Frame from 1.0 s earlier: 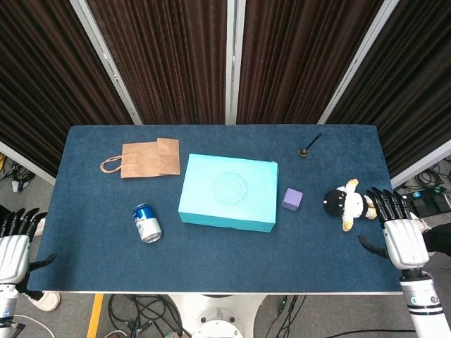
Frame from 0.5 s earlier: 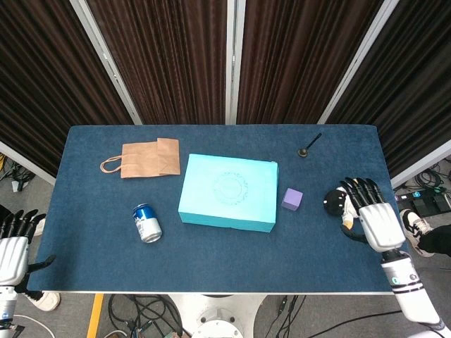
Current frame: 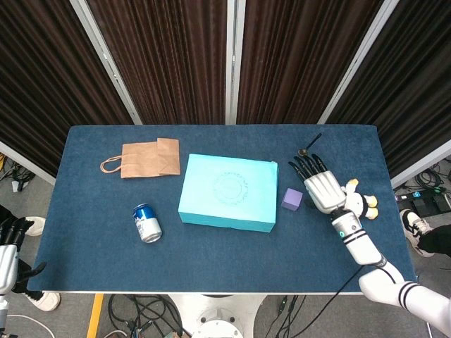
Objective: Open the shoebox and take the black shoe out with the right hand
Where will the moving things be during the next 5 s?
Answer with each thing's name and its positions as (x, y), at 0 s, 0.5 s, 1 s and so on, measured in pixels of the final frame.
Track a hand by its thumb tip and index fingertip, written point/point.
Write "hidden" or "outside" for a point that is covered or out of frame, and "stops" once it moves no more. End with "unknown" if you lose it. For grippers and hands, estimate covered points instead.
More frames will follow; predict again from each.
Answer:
turquoise shoebox: (229, 192) (229, 192) (211, 194) (209, 194) (206, 192) (209, 186) (222, 174) (231, 168) (228, 172) stops
right robot hand: (305, 201)/(289, 163) (281, 205)/(256, 163) (258, 208)/(234, 183) (256, 210)/(231, 187) (252, 209)/(234, 188) (258, 201)/(251, 178) (270, 183)/(277, 164) (276, 176)/(291, 155) (281, 193)/(288, 154) (267, 200)/(260, 162) (240, 198)/(224, 170)

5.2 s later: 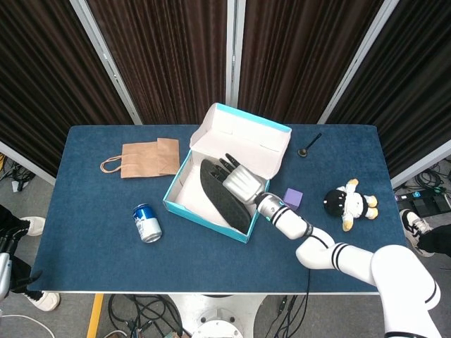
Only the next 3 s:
turquoise shoebox: (228, 172) (235, 173) (241, 177) stops
black shoe: (224, 196) (225, 199) (217, 194) (233, 218) (257, 238) (279, 244) (283, 236)
purple cube: (292, 199) (292, 199) hidden hidden hidden (290, 208) hidden
right robot hand: (229, 196)/(210, 173) (219, 194)/(209, 168) (218, 201)/(202, 182) (234, 214)/(221, 197) (258, 230)/(246, 216) (278, 243)/(263, 227) (279, 239)/(260, 210)

